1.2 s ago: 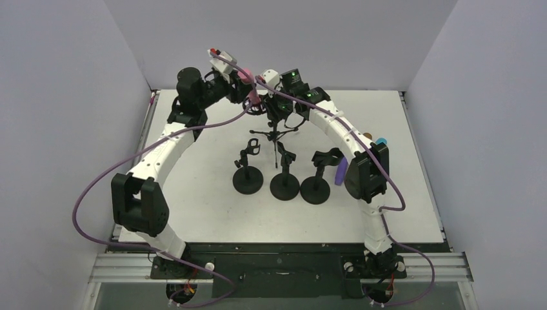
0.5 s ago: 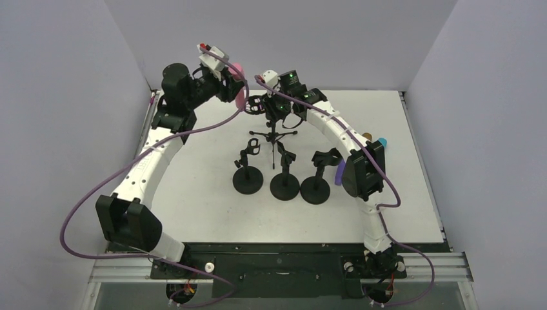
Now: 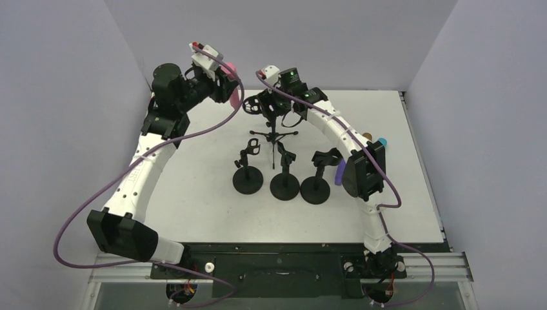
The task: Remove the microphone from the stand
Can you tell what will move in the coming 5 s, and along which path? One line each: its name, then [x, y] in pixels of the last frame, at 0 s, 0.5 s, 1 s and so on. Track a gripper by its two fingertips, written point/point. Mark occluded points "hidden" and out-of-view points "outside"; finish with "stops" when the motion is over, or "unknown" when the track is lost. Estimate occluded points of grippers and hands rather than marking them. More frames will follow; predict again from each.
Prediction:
pink microphone: [232, 85] [231, 74] [250, 81] [273, 93] [290, 100] [295, 102] [310, 97] [358, 98] [393, 134] [392, 159] [390, 164]
robot's left gripper: [231, 71]/[240, 78] [227, 59]/[237, 66] [244, 59]/[250, 65] [273, 77]/[276, 82] [288, 78]/[290, 82] [292, 76]/[294, 83] [283, 70]/[292, 82] [246, 66]/[266, 76] [238, 95]/[260, 100] [236, 111]/[256, 115] [228, 110]/[250, 115]
robot's right gripper: [263, 114]/[275, 106] [270, 94]/[289, 83] [286, 85]/[309, 71] [274, 110]/[290, 96] [277, 114]/[283, 109] [281, 114]/[286, 111] [297, 108]/[303, 105] [339, 103]/[346, 103] [383, 135]/[389, 139] [384, 158]/[389, 163] [385, 165]/[390, 169]

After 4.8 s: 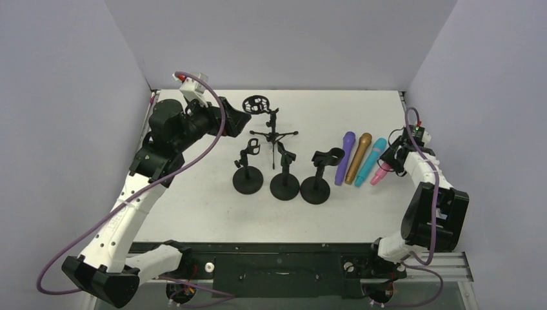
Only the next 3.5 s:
robot's left gripper: [229, 111]/[250, 115] [229, 111]/[250, 115] [228, 113]/[249, 117] [229, 114]/[250, 118] [231, 115]/[251, 119] [232, 115]/[252, 119] [220, 116]/[242, 115] [195, 125]/[221, 119]
robot's right gripper: [384, 161]/[389, 166] [387, 171]/[391, 175] [385, 171]/[390, 175] [384, 170]/[391, 176] [383, 171]/[391, 178] [387, 159]/[398, 168] [382, 120]/[400, 133] [339, 89]/[361, 98]

